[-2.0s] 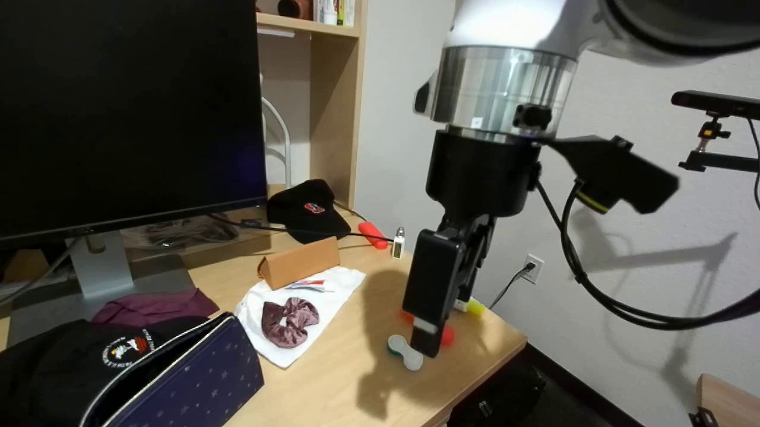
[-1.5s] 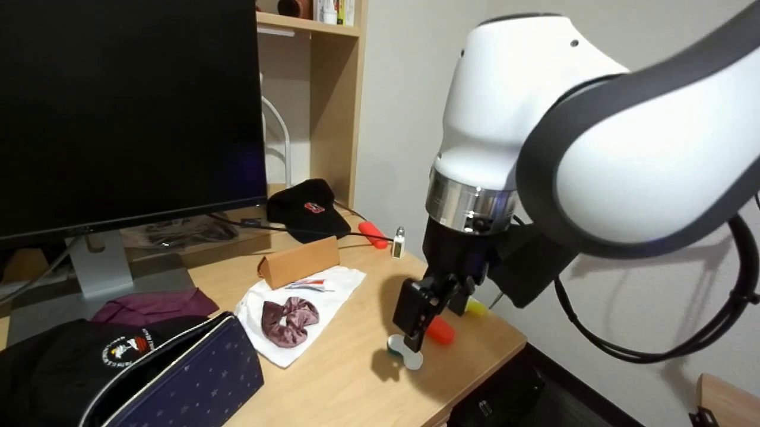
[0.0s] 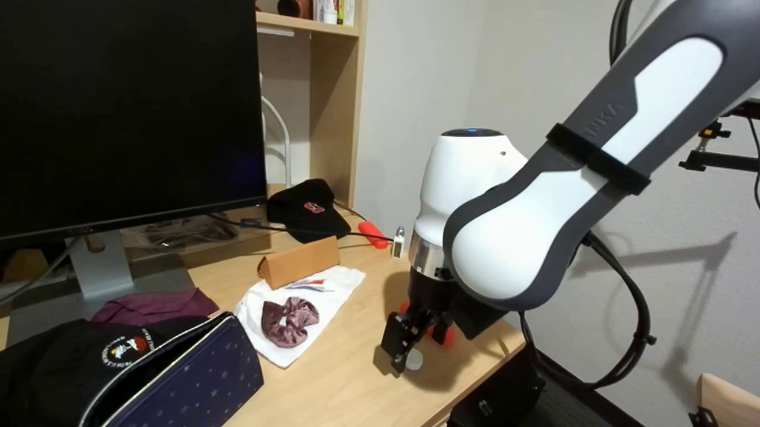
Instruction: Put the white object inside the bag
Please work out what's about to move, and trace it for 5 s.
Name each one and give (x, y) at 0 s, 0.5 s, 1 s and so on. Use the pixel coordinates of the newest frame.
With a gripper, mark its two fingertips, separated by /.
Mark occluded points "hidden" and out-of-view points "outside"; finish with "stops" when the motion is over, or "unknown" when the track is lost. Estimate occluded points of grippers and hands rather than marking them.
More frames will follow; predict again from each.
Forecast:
white and teal contact lens case: (405, 352) (405, 352) (396, 348) (372, 336) (349, 325) (329, 319) (314, 320) (279, 319) (240, 318) (202, 318) (172, 335)
gripper: (436, 342)/(398, 367) (434, 345)/(402, 379) (425, 344)/(396, 370) (419, 351)/(406, 361) (382, 341)/(367, 352) (330, 303)/(311, 319) (334, 312)/(315, 329) (295, 341)/(282, 363) (253, 321)/(245, 343) (223, 306)/(215, 329) (206, 299)/(198, 321)

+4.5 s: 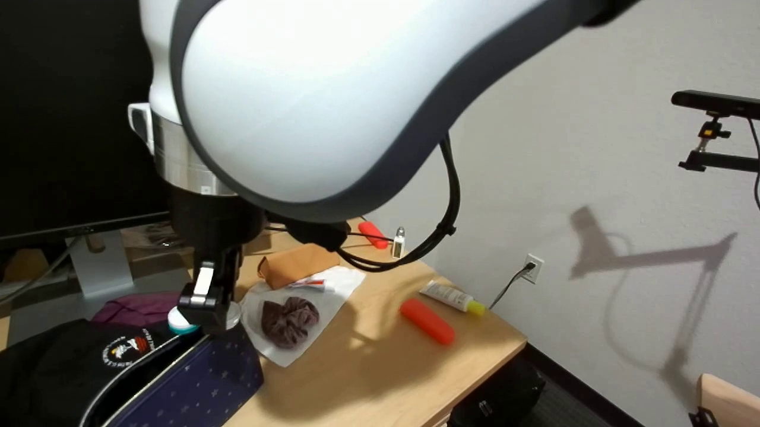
white and teal contact lens case: (204, 317) (174, 334) (144, 351) (124, 363) (111, 369) (105, 368) (104, 379) (94, 417) (91, 425) stops
gripper: (223, 305)/(215, 328) (208, 299)/(199, 321) (172, 329)/(164, 354) (148, 360)/(144, 387) (134, 352)/(130, 379) (129, 353)/(125, 380) (130, 349)/(124, 386) (149, 287)/(132, 352) (254, 230)/(230, 275) (346, 238)/(321, 273) (414, 257)/(387, 287)

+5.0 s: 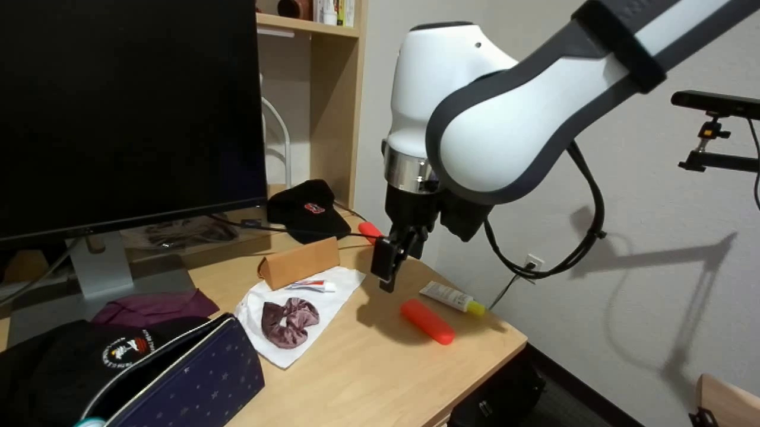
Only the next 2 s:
gripper: (414, 257)/(387, 287) (438, 265)/(416, 291) (367, 321)/(349, 377) (301, 414)/outside (299, 413)/outside

